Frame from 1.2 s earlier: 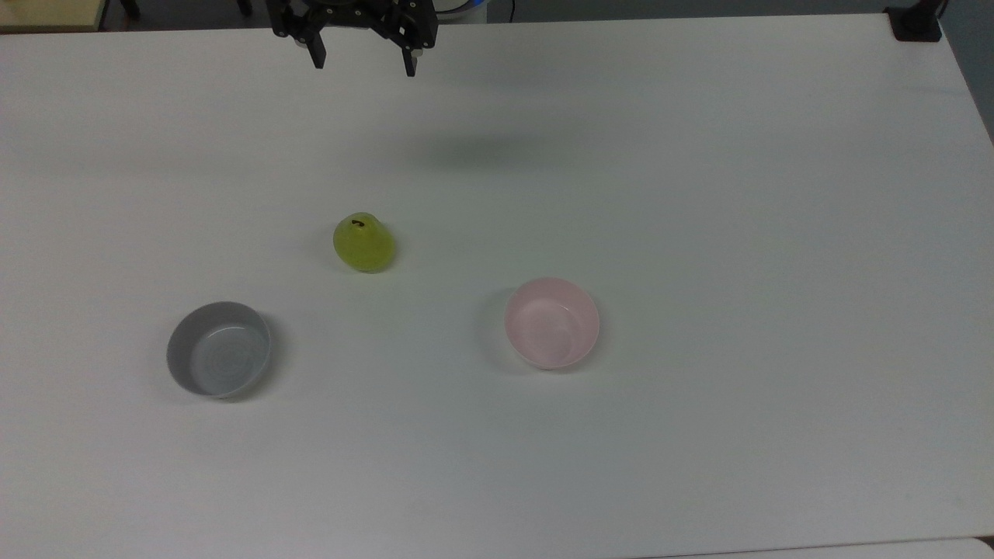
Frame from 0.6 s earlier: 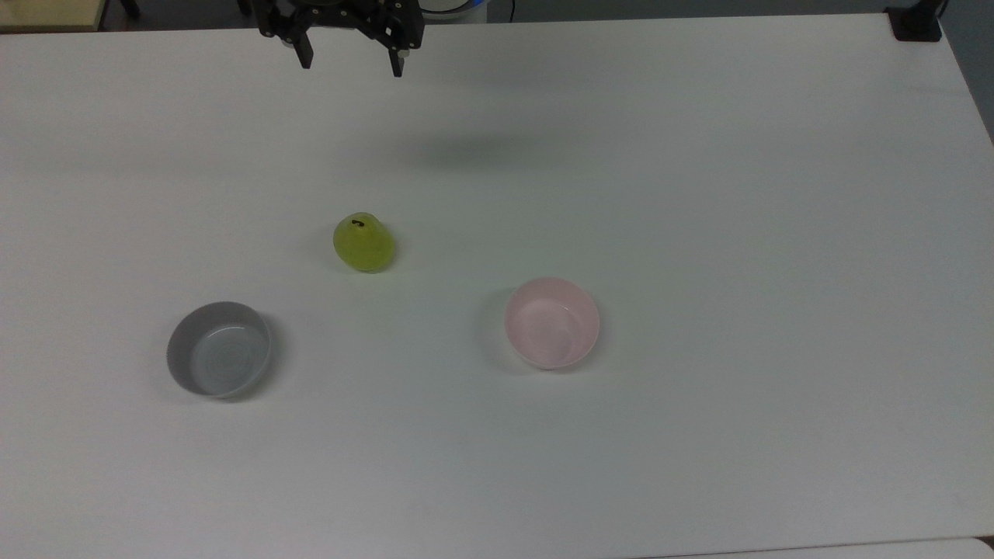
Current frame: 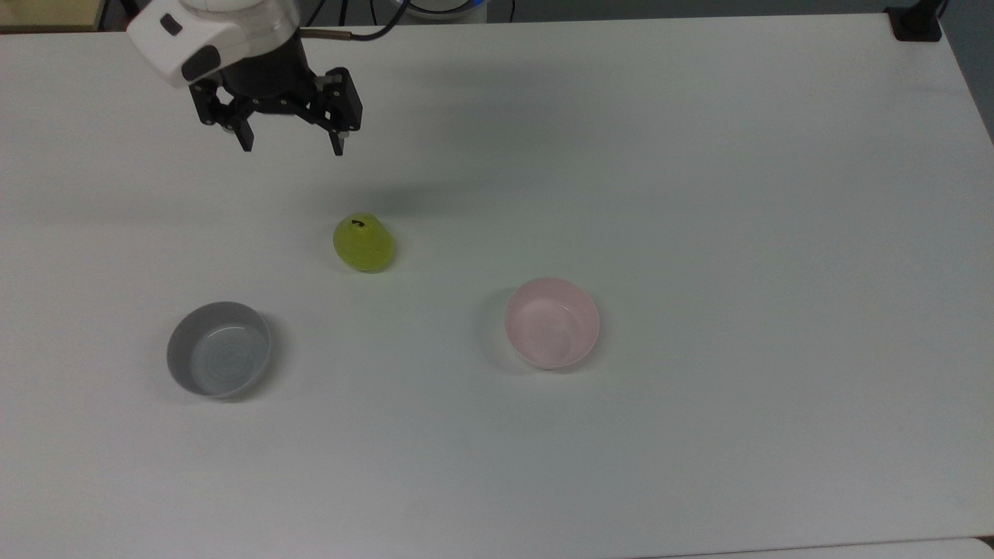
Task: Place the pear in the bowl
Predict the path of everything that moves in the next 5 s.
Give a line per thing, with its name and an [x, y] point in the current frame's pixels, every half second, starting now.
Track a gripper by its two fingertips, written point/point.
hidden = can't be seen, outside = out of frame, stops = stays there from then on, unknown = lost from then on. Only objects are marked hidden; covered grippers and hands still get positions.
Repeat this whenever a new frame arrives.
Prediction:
green pear: [363, 242] [363, 242] [361, 243] [358, 244] [356, 246] [340, 231] [333, 166] [400, 192] [469, 226] [510, 262] [530, 279]
black two-finger gripper: [247, 151]/[339, 155] [293, 199]/[378, 195] [305, 235]/[382, 228] [309, 242]/[383, 234] [322, 249]/[385, 241] [307, 237]/[372, 229] [296, 172]/[370, 166] [363, 197]/[437, 191] [432, 231]/[506, 225] [472, 267]/[547, 263] [493, 284]/[566, 280]

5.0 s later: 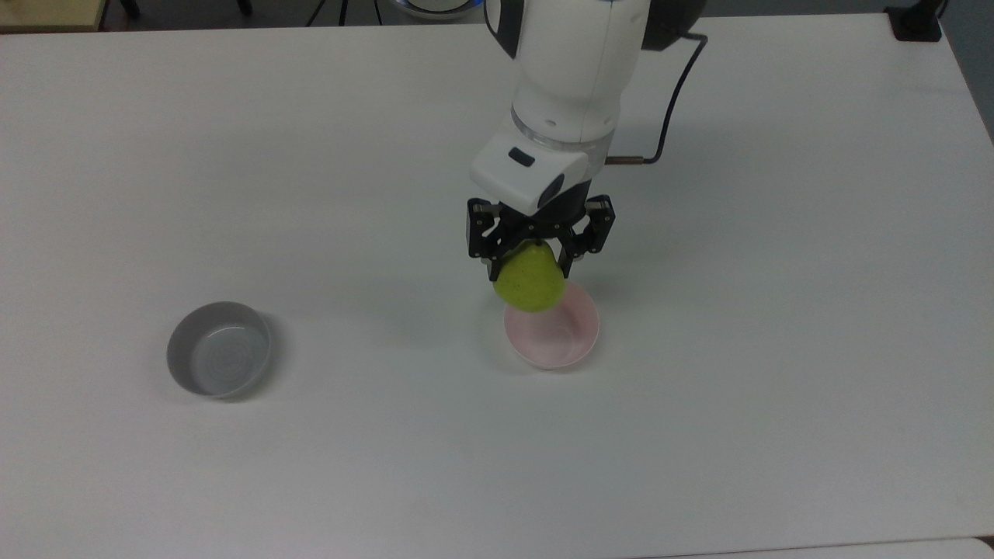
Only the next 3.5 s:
green pear: [530, 275] [544, 302] [548, 313] [546, 327] stops
black two-finger gripper: [492, 281]/[565, 276] [510, 306]/[576, 302] [515, 317]/[580, 312] [513, 318]/[586, 312] [487, 279]/[569, 278] [441, 212]/[533, 215] [357, 101]/[454, 105] [304, 64]/[398, 67]

